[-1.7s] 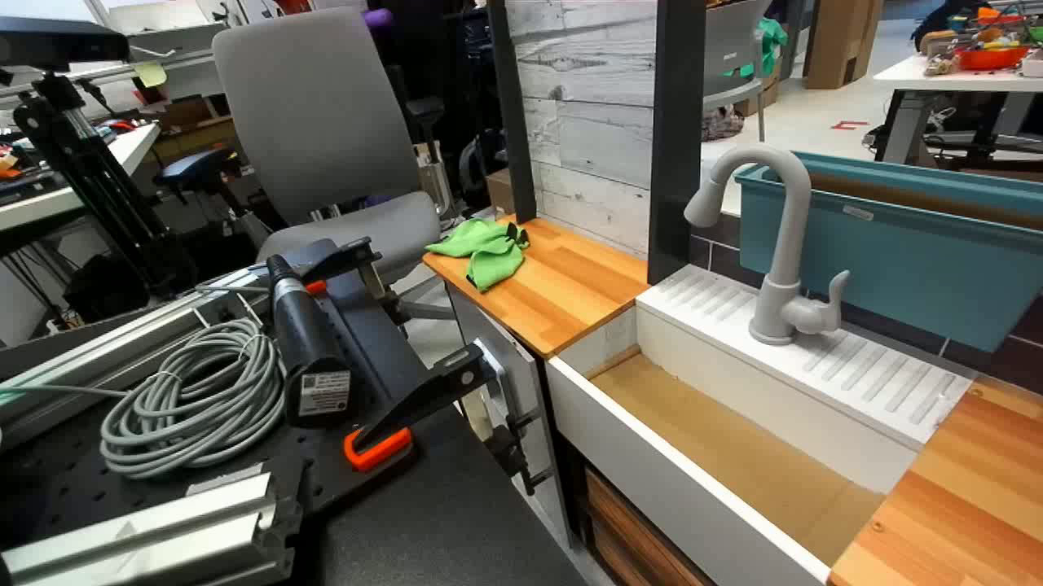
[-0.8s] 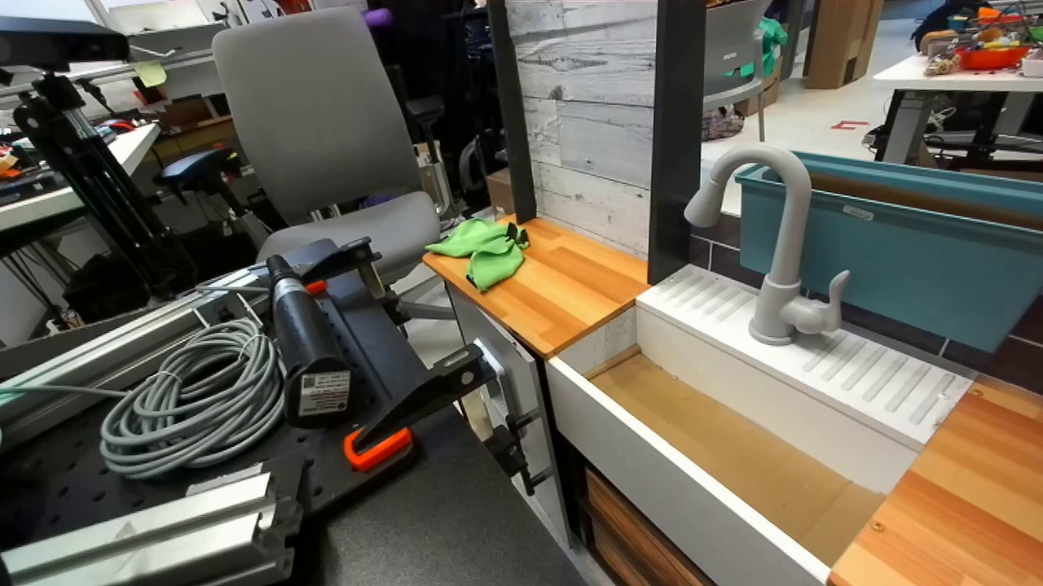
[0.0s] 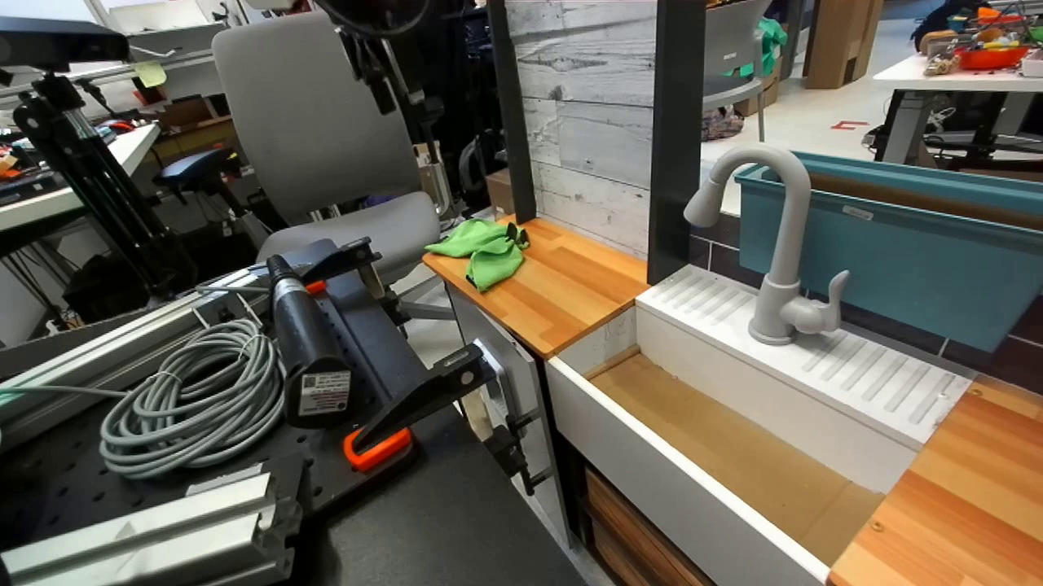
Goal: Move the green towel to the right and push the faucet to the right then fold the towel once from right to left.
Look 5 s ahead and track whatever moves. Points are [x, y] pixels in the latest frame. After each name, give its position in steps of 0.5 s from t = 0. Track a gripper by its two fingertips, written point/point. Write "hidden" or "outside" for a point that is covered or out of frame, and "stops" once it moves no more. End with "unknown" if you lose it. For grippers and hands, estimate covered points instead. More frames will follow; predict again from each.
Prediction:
green towel: [482, 252] [482, 252] [482, 252] [482, 252] [482, 252] [482, 252] [486, 252] [506, 259] [531, 270] [540, 277] [526, 278]
black rotary power tool: [308, 343] [326, 338] [339, 334] stops
gripper: [421, 119]/[391, 110] [456, 181]/[428, 167] [457, 181]/[428, 168] [452, 203]/[423, 192] [482, 214]/[452, 203] [490, 236]/[461, 224] [500, 250]/[471, 237] [518, 254]/[490, 239] [547, 274]/[520, 255] [559, 283]/[533, 261] [536, 280]/[510, 260]

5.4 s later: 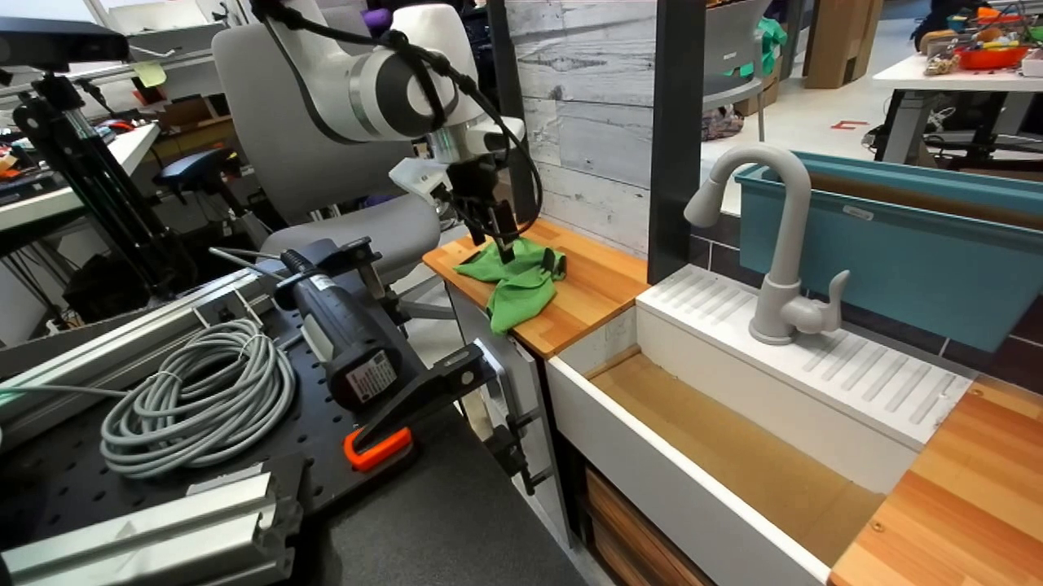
gripper: [508, 259]/[481, 243] [497, 215]/[470, 202] [547, 189]/[526, 167] [548, 192]/[527, 169] [586, 168]/[567, 142] [648, 151]/[638, 112] [709, 165]/[712, 111] [732, 188]/[737, 134] [710, 193]/[713, 157] [714, 189]/[715, 176] [710, 192]/[710, 179]

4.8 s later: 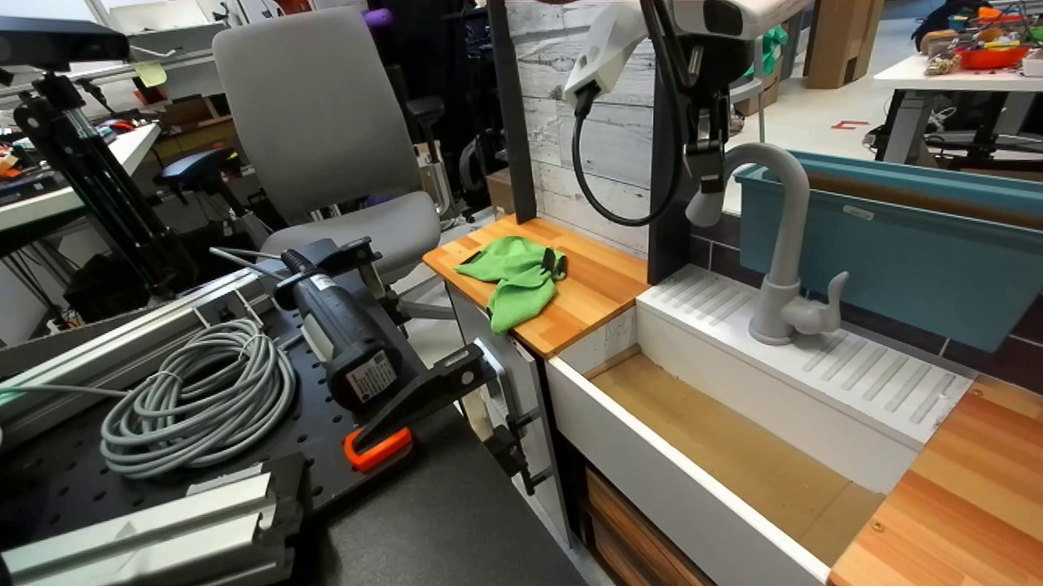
gripper: [712, 191]/[713, 177] [707, 195]/[706, 182] [704, 217]/[699, 205] [800, 318]/[782, 303] [787, 333]/[733, 296] [642, 293]/[594, 260] [576, 276]/[539, 253] [553, 305]/[520, 282] [552, 326]/[524, 299] [554, 315]/[543, 302] [559, 273]/[559, 272]

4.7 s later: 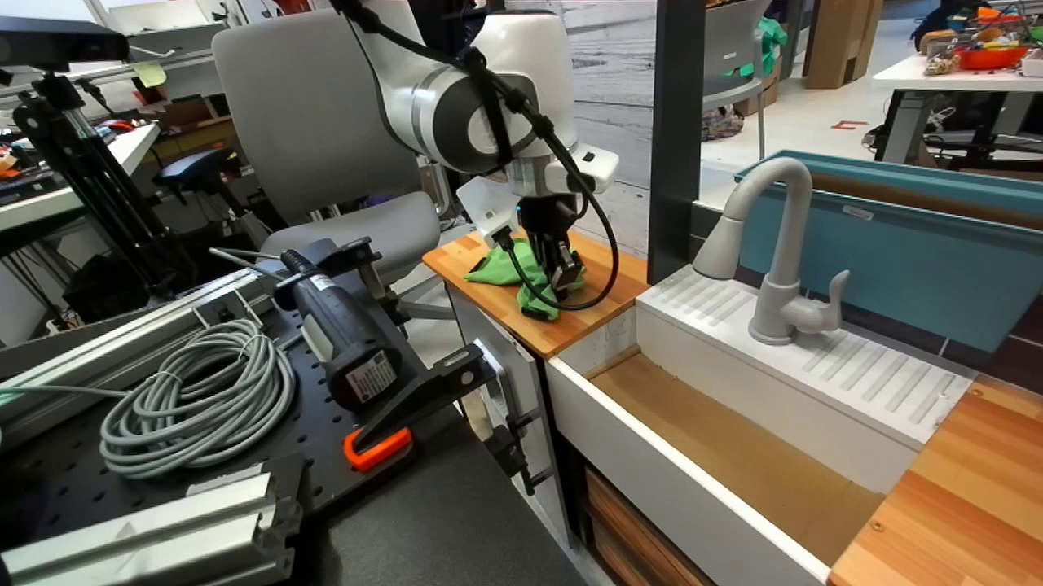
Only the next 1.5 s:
green towel: [526, 275] [522, 258] [518, 241] [516, 249]
gripper: [559, 299]/[555, 295] [550, 243]/[550, 242] [516, 211]/[516, 211] [508, 239]/[508, 239]

